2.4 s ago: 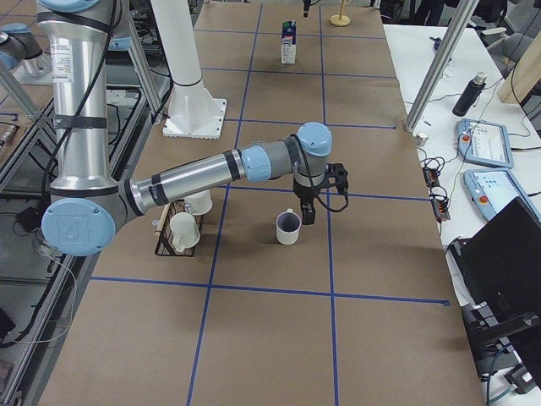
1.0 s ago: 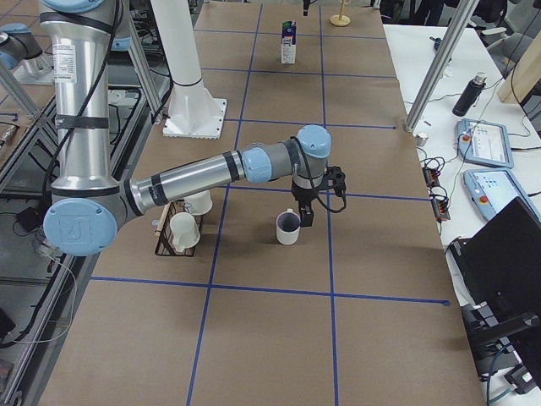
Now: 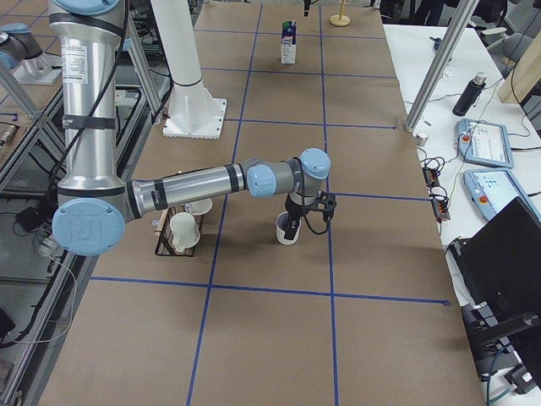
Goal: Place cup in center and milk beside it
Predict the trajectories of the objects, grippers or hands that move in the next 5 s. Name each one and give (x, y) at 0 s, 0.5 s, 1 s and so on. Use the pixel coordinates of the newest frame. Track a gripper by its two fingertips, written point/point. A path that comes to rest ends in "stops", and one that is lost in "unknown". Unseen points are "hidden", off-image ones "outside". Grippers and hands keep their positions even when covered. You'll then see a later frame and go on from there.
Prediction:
white mug with dark interior: (288, 228) (288, 228) (288, 228) (288, 226) (290, 220) (291, 214) (303, 188) (321, 151) (331, 127) (329, 121) (327, 116)
robot's right gripper: (291, 216)/(287, 238) (288, 219)/(284, 239) (287, 224)/(282, 242) (287, 225)/(283, 244) (290, 227)/(285, 245) (288, 223)/(287, 227) (300, 195)/(300, 196) (324, 152)/(324, 153) (336, 125)/(336, 126) (330, 119)/(331, 119) (329, 119)/(329, 120)

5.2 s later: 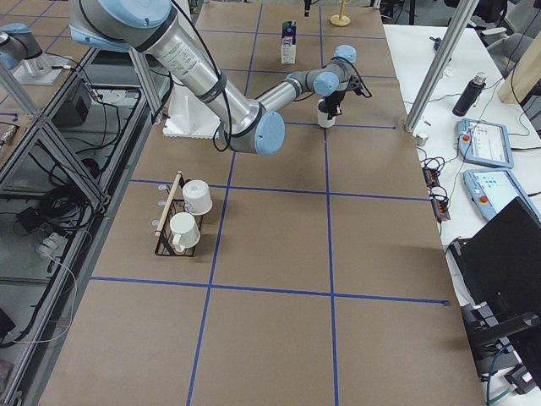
robot's left gripper: (307, 10)/(306, 18) (307, 9)/(306, 18) (308, 7)/(309, 15) (302, 10)/(304, 17) (300, 18)/(301, 25) (295, 19)/(296, 27) (293, 21)/(294, 28) (293, 22)/(295, 30) (293, 24)/(295, 32) (292, 27)/(293, 36) (290, 30)/(290, 38)
robot's right gripper: (328, 119)/(329, 120) (328, 113)/(333, 121) (347, 106)/(354, 122) (339, 149)/(342, 169) (316, 172)/(316, 193) (314, 176)/(314, 198) (313, 177)/(313, 198) (313, 177)/(313, 199) (312, 178)/(313, 199) (312, 178)/(313, 199) (306, 179)/(305, 201)

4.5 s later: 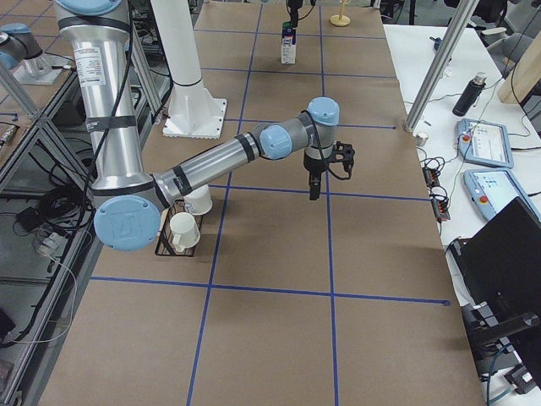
blue and white milk carton: (288, 43) (288, 43) (288, 43) (288, 43) (302, 48) (322, 55) (337, 66) (342, 83) (346, 95) (345, 99) (345, 100)
robot's left gripper: (292, 28)/(293, 36) (290, 30)/(290, 38) (288, 30)/(289, 39) (288, 32)/(289, 39) (293, 32)/(293, 38) (315, 34)/(317, 40) (344, 59)/(346, 65) (350, 75)/(351, 82) (345, 83)/(346, 91) (346, 78)/(348, 88) (343, 49)/(346, 58)
robot's right gripper: (312, 178)/(313, 199) (306, 179)/(305, 201) (304, 179)/(303, 201) (304, 180)/(303, 202) (304, 180)/(303, 202) (302, 186)/(300, 209) (299, 191)/(297, 214) stops

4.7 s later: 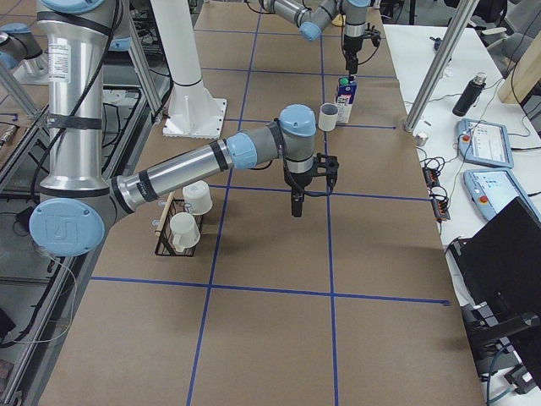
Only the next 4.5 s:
robot's left gripper: (348, 73)/(351, 83) (337, 38)/(340, 47) (328, 6)/(326, 16) outside/(312, 3) outside/(309, 1) outside/(311, 2) outside/(312, 4) (308, 7)/(308, 15) (301, 7)/(300, 15) (303, 7)/(303, 15)
robot's right gripper: (299, 192)/(298, 215) (301, 193)/(299, 216) (304, 191)/(302, 214) (304, 187)/(304, 210) (303, 183)/(303, 206) (301, 183)/(302, 207) stops

